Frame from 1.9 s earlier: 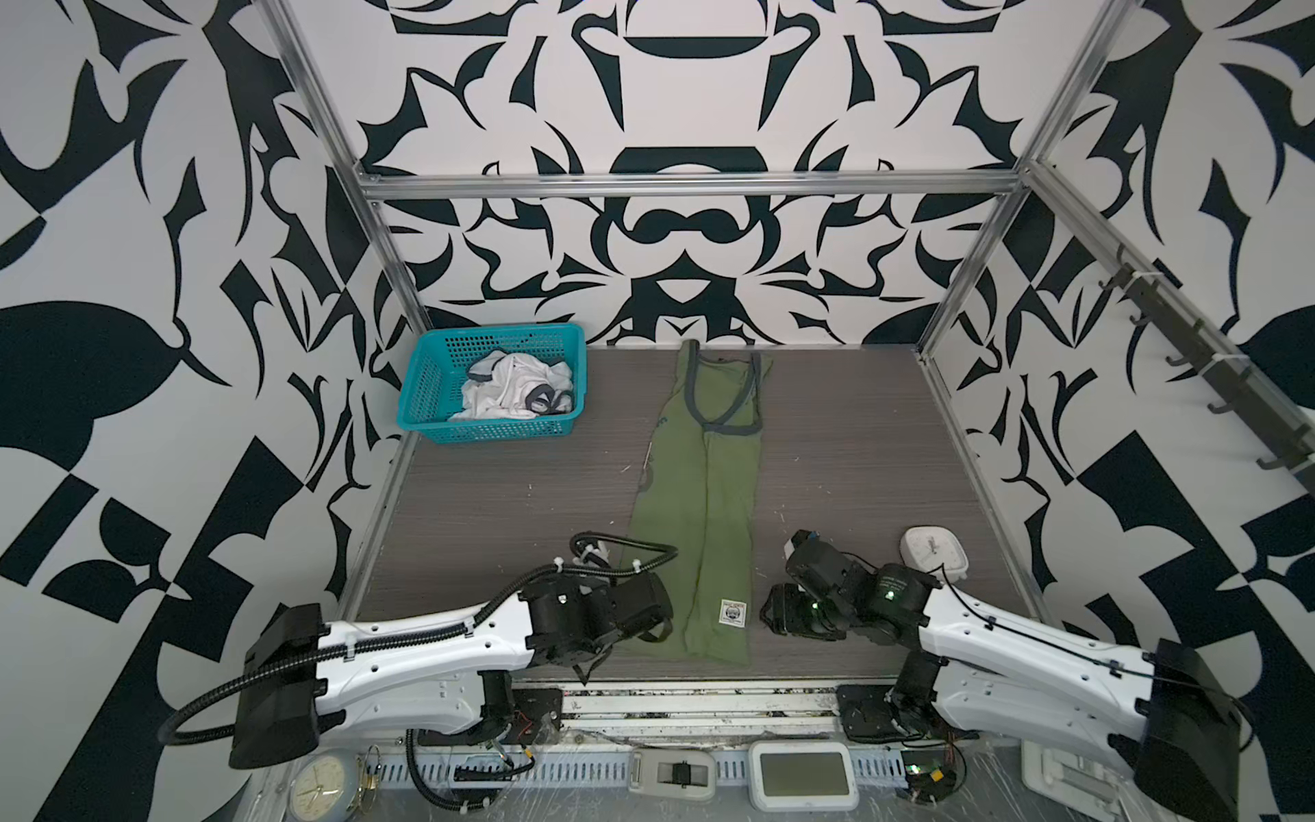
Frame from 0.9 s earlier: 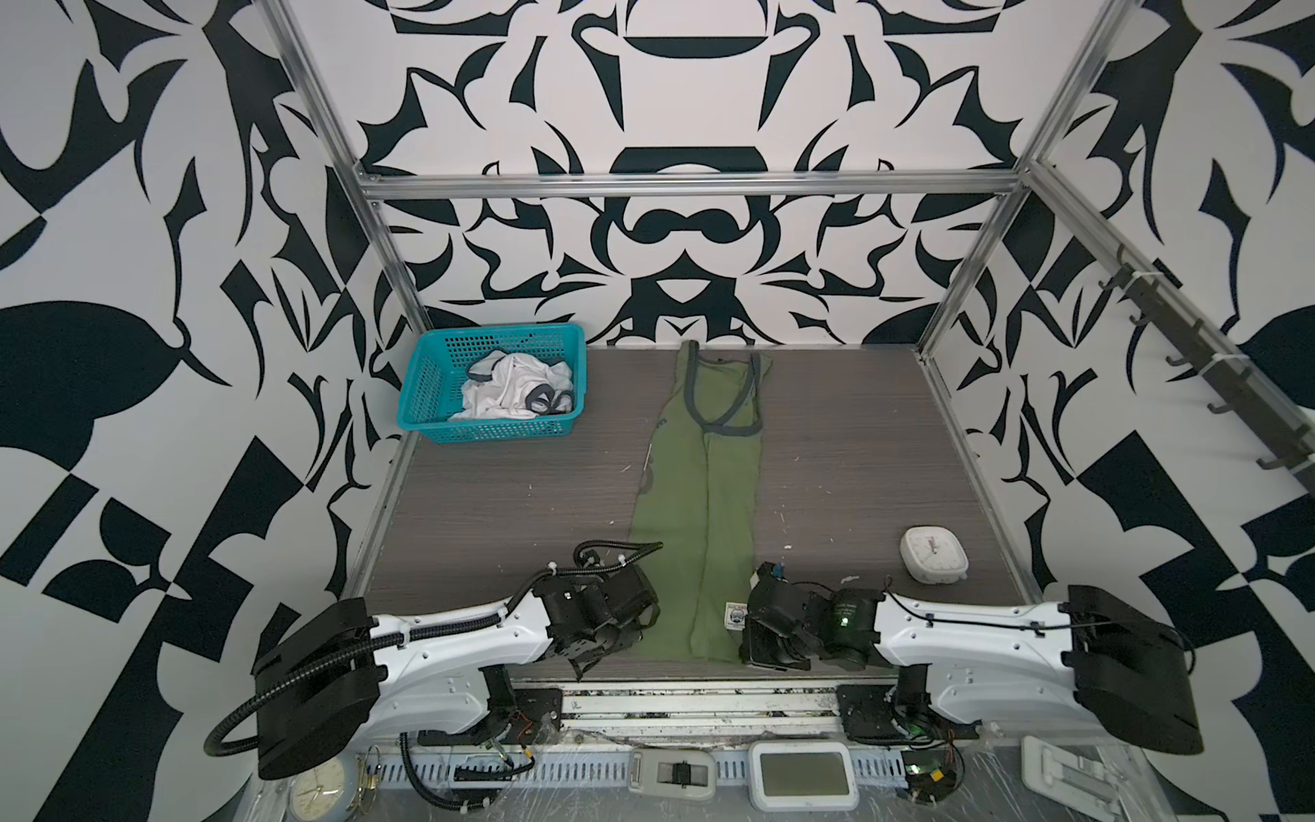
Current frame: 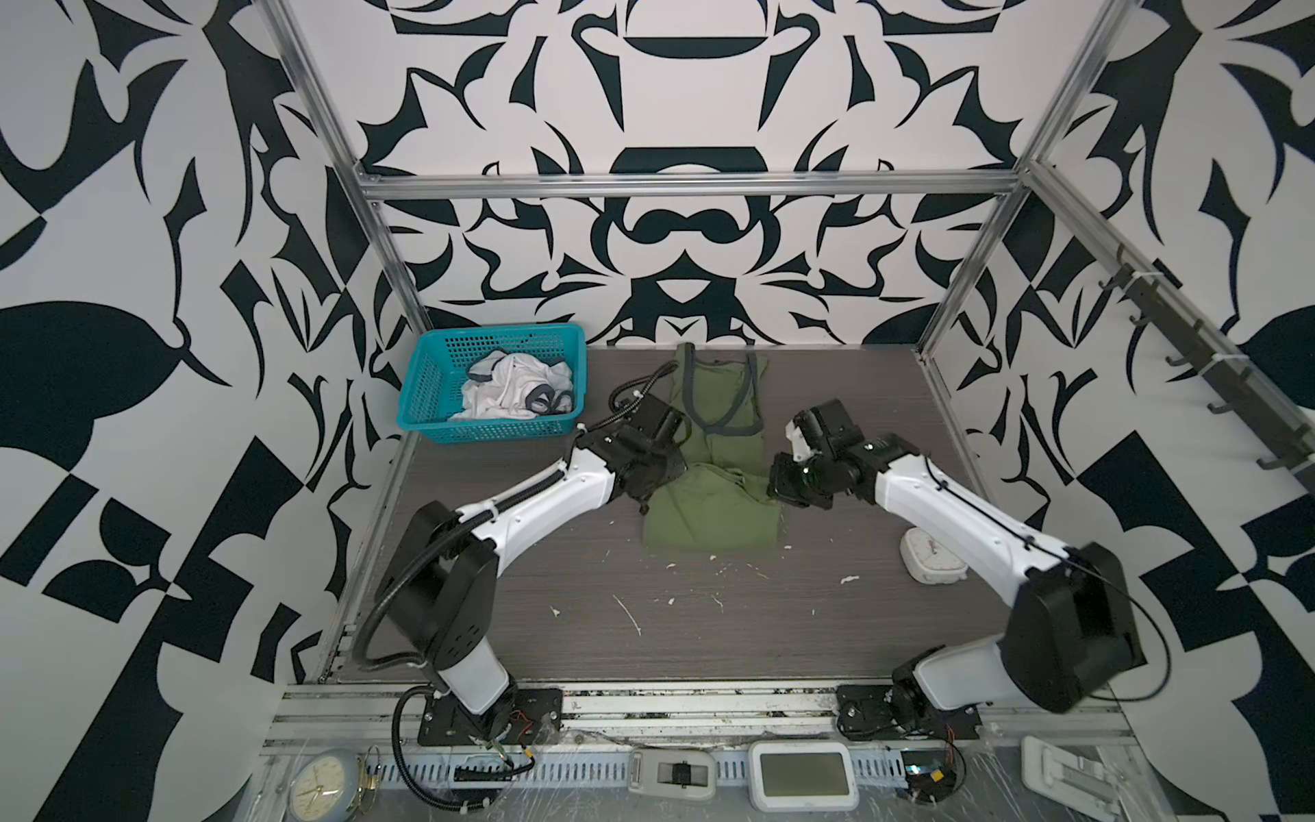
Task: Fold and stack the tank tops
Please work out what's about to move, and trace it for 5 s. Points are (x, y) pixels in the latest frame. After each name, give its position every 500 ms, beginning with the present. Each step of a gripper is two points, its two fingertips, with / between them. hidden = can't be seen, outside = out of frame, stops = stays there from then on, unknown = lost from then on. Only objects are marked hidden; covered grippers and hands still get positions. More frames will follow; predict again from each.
robot's left gripper: (667, 468)/(668, 467) (671, 442)/(672, 442) (653, 437)/(672, 425) (664, 436)/(689, 426) (659, 454)/(684, 445) (659, 458)/(684, 448) (650, 465)/(674, 454) (651, 465)/(675, 453) (644, 459)/(672, 445) (631, 521)/(662, 506) (657, 511)/(673, 503)
robot's right gripper: (769, 491)/(770, 491) (758, 460)/(758, 460) (744, 440)/(764, 447) (756, 442)/(778, 447) (749, 457)/(776, 462) (746, 448)/(747, 449) (733, 427)/(734, 428) (753, 442)/(759, 446) (758, 440)/(777, 449) (762, 508)/(782, 518) (755, 518)/(762, 521)

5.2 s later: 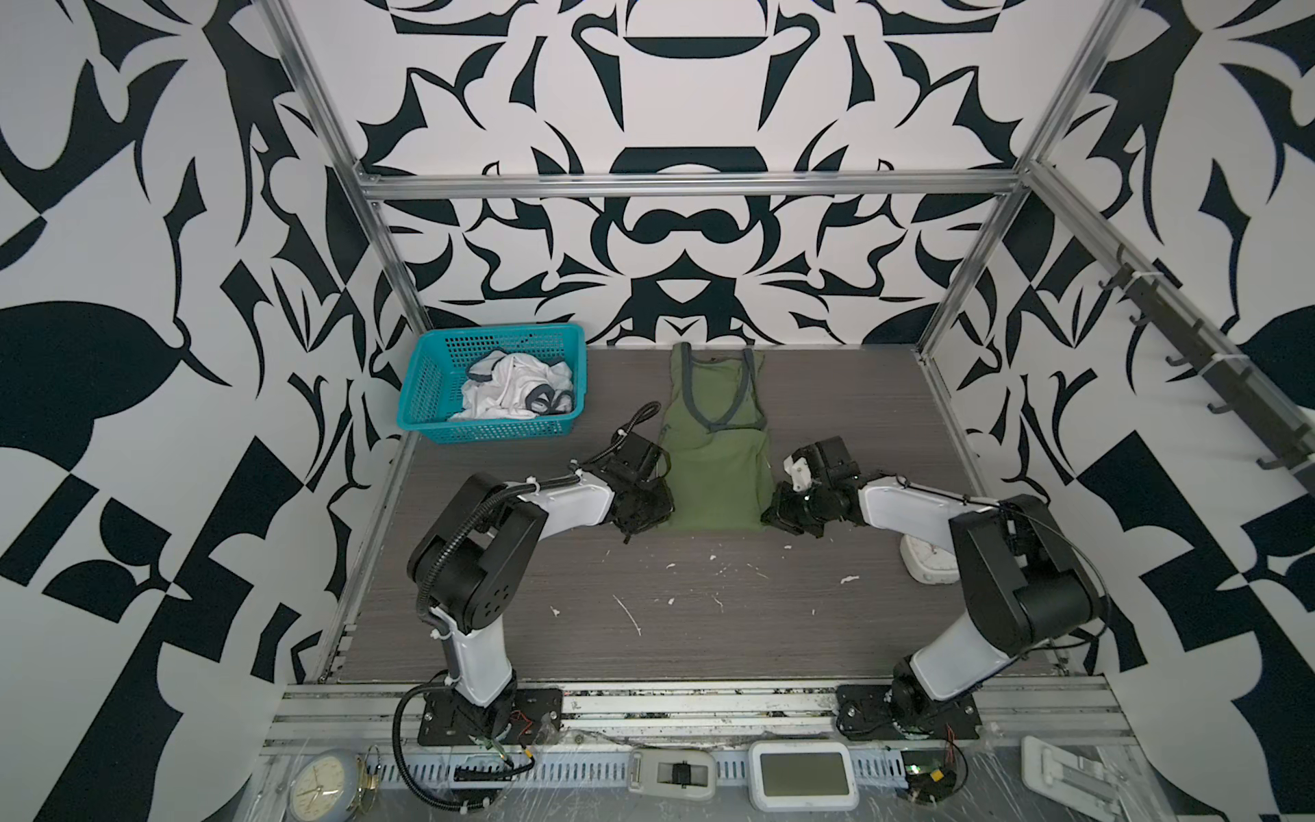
green tank top: (715, 446) (710, 457) (705, 469) (699, 465) (697, 453) (699, 436) (697, 437) (701, 460) (719, 532) stops
robot's left gripper: (667, 517)/(671, 515) (689, 562)/(690, 562) (665, 481)/(666, 481) (647, 424)/(649, 423) (666, 399)/(668, 397) (651, 398)/(677, 374) (639, 405)/(671, 386) (663, 461)/(685, 452) (642, 526)/(674, 512) (645, 501)/(674, 488) (631, 500)/(664, 486)
robot's right gripper: (762, 519)/(764, 520) (784, 542)/(785, 543) (770, 484)/(772, 485) (744, 430)/(746, 432) (743, 407)/(747, 411) (756, 393)/(775, 410) (737, 417)/(756, 426) (729, 447)/(746, 453) (743, 486)/(768, 491) (739, 481)/(757, 484) (737, 480)/(749, 481)

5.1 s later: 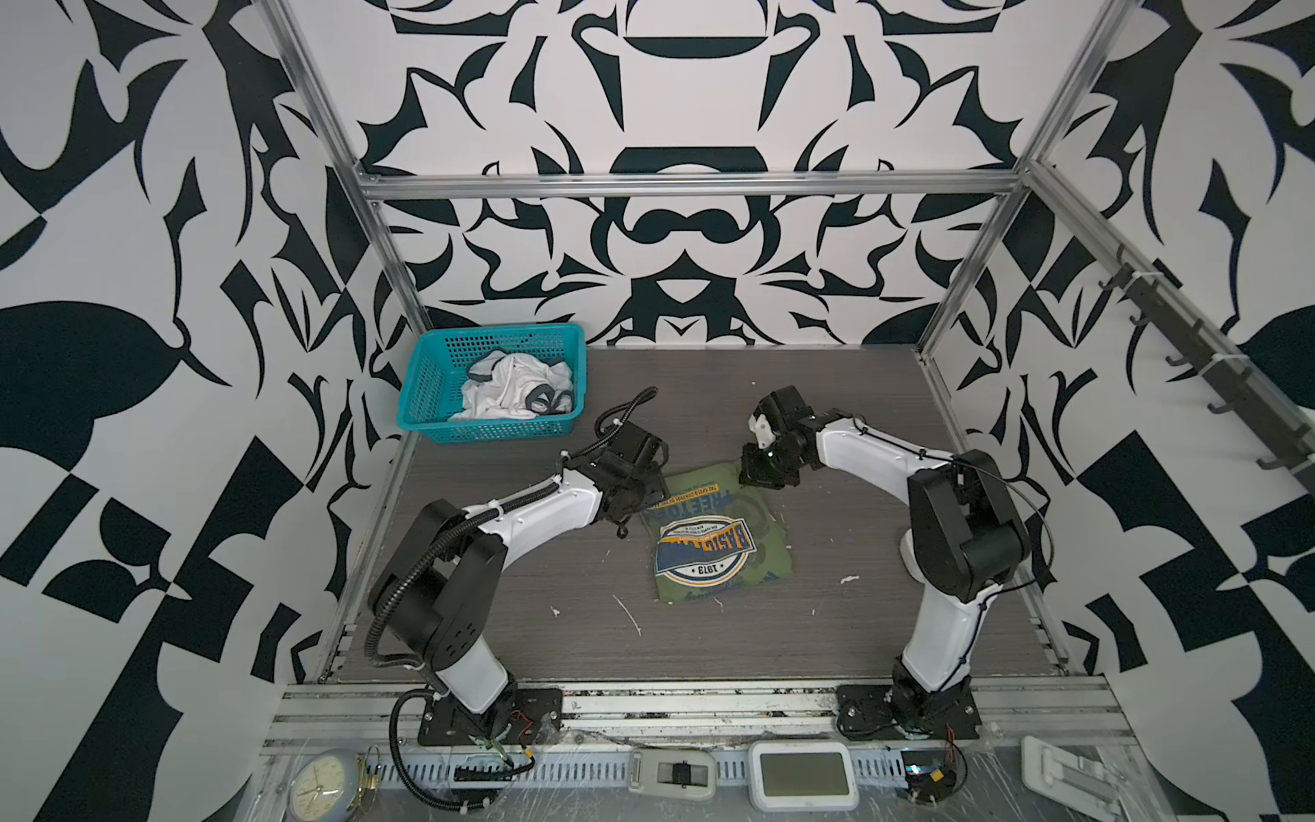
green tank top: (717, 532) (717, 532) (713, 516) (705, 500) (703, 495) (715, 489) (754, 468) (842, 417) (859, 411) stops
white tank top with navy trim: (516, 388) (516, 388) (516, 388) (516, 388) (516, 388) (516, 388) (516, 388) (516, 388) (516, 388) (525, 385) (602, 431)
robot's left gripper: (629, 500)/(660, 486) (647, 496)/(658, 491) (659, 463)/(660, 463) (650, 450)/(658, 446) (625, 447)/(651, 434) (577, 456)/(616, 437) (510, 456)/(550, 428) (495, 401)/(535, 374) (499, 389)/(537, 369) (516, 352)/(517, 351) (573, 209)/(575, 209)
robot's right gripper: (740, 480)/(749, 481) (742, 478)/(743, 478) (747, 456)/(748, 457) (743, 465)/(743, 465) (748, 449)/(766, 455) (688, 485)/(727, 481) (745, 445)/(782, 444) (833, 400)/(869, 409) (842, 389)/(879, 402) (809, 367)/(849, 381) (772, 419)/(814, 432)

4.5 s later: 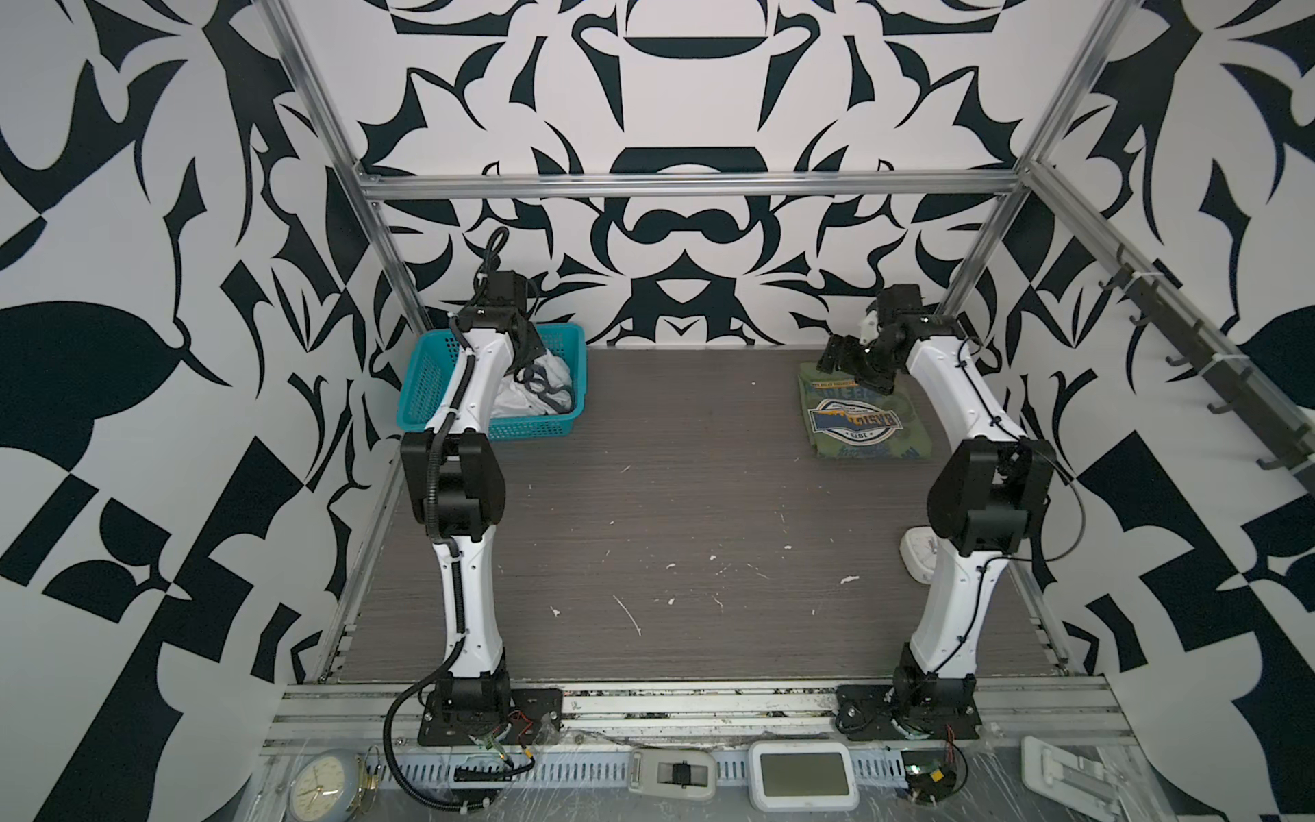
white tank top with navy trim: (520, 382) (597, 428) (675, 474) (685, 501) (680, 503) (678, 503) (682, 499) (670, 528) (674, 541) stops
robot's left gripper: (517, 358)/(518, 357) (563, 213)/(565, 212) (654, 335)/(663, 334) (628, 485)/(683, 481) (679, 559)/(726, 552) (682, 558)/(684, 557) (583, 497)/(584, 496) (530, 483)/(531, 483) (551, 513)/(552, 513) stops
robot's right gripper: (815, 366)/(855, 380) (772, 415)/(814, 428) (789, 462)/(831, 472) (767, 493)/(804, 500) (721, 482)/(752, 487) (722, 484)/(723, 484) (823, 425)/(824, 425) (842, 452)/(844, 453) (818, 482)/(849, 489) (785, 469)/(816, 470) (798, 484)/(816, 481)

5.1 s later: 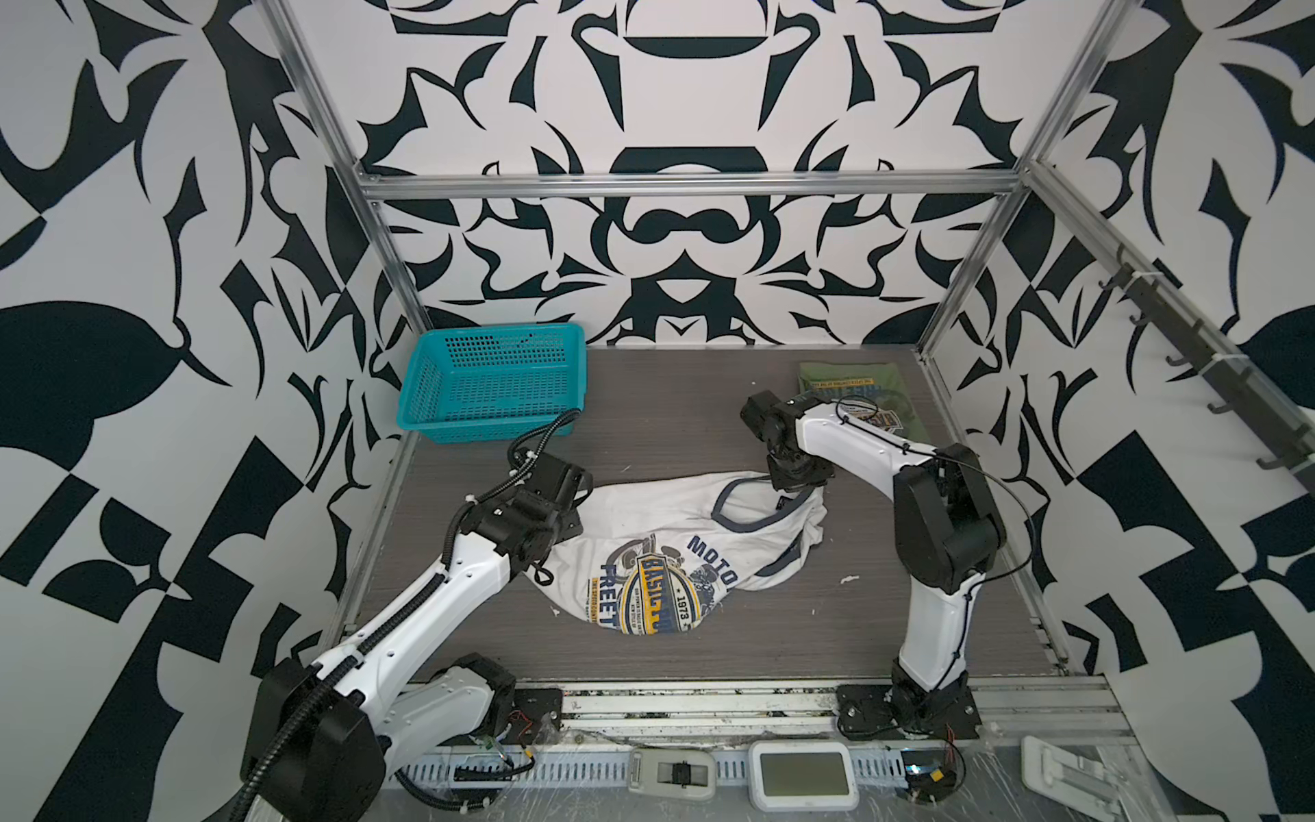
white tank top with navy trim: (674, 547) (674, 547) (685, 521) (697, 490) (708, 465) (698, 510) stops
robot's left gripper: (551, 518)/(552, 518) (549, 521)/(550, 521) (546, 519)/(547, 519) (529, 468)/(531, 467) (518, 463)/(520, 463) (554, 535)/(555, 535) (550, 536)/(551, 535) (549, 534)/(550, 534) (547, 534)/(548, 533) (561, 533)/(562, 533) (570, 528)/(571, 527)
robot's right gripper: (804, 485)/(817, 481) (814, 495)/(821, 493) (822, 504)/(828, 502) (872, 412)/(873, 412) (920, 410)/(922, 410) (837, 492)/(870, 498) (737, 538)/(758, 539) (711, 538)/(729, 540) (716, 528)/(717, 528) (725, 524)/(730, 524) (722, 525)/(733, 526)

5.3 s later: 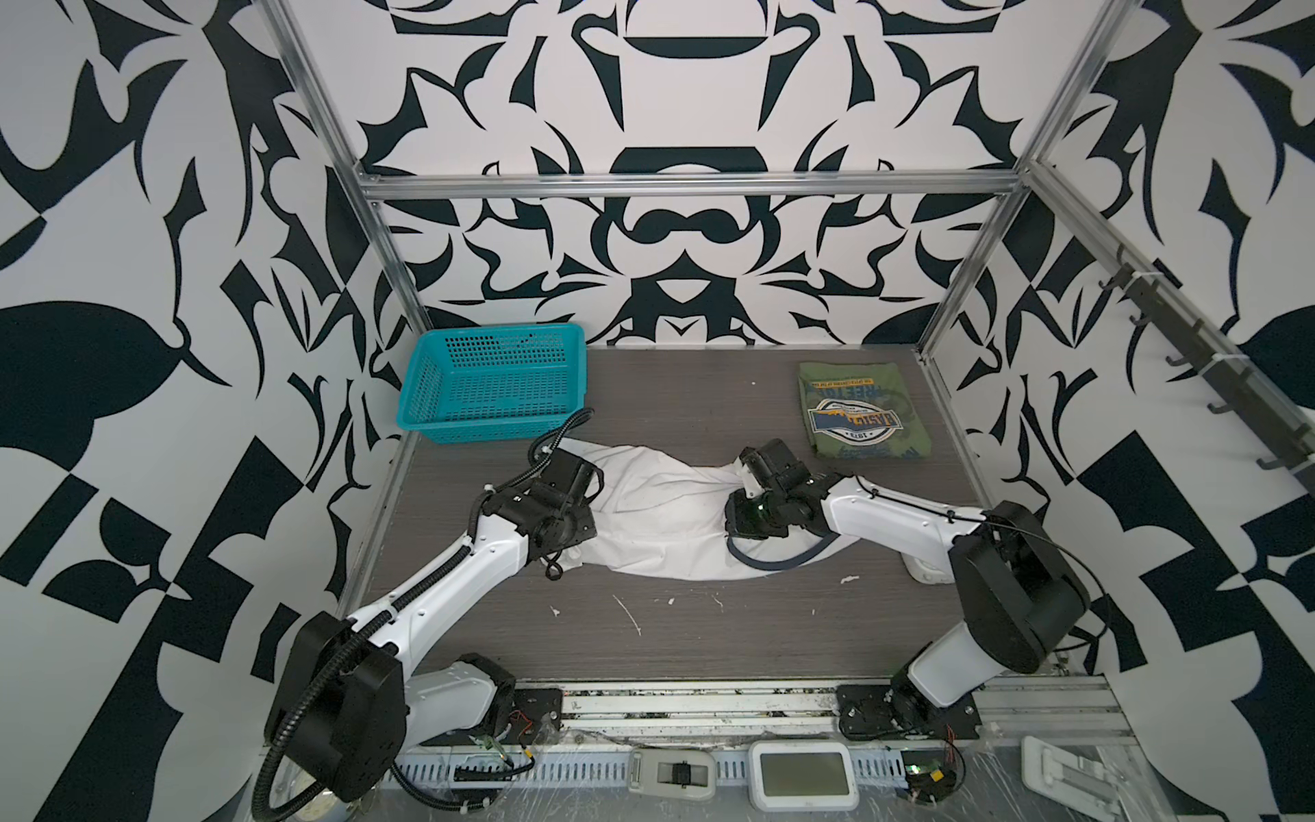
white tank top with navy trim: (694, 514) (699, 510) (695, 513) (696, 515) (697, 516) (701, 493) (695, 508) (684, 517) (677, 517) (670, 516) (666, 516)
robot's left gripper: (570, 527)/(571, 527) (588, 528)/(600, 526) (590, 588)/(622, 576) (598, 552)/(615, 536) (621, 549)/(626, 543) (554, 445)/(554, 444) (514, 499)/(514, 499) (504, 501)/(504, 500) (473, 502)/(474, 501) stops
robot's right gripper: (726, 527)/(728, 527) (782, 511)/(783, 511) (802, 544)/(804, 544) (809, 543)/(811, 543) (809, 543)/(811, 543) (803, 501)/(804, 502) (782, 509)/(784, 509) (816, 506)/(845, 513) (829, 551)/(860, 557) (840, 561)/(868, 567) (851, 555)/(865, 558)

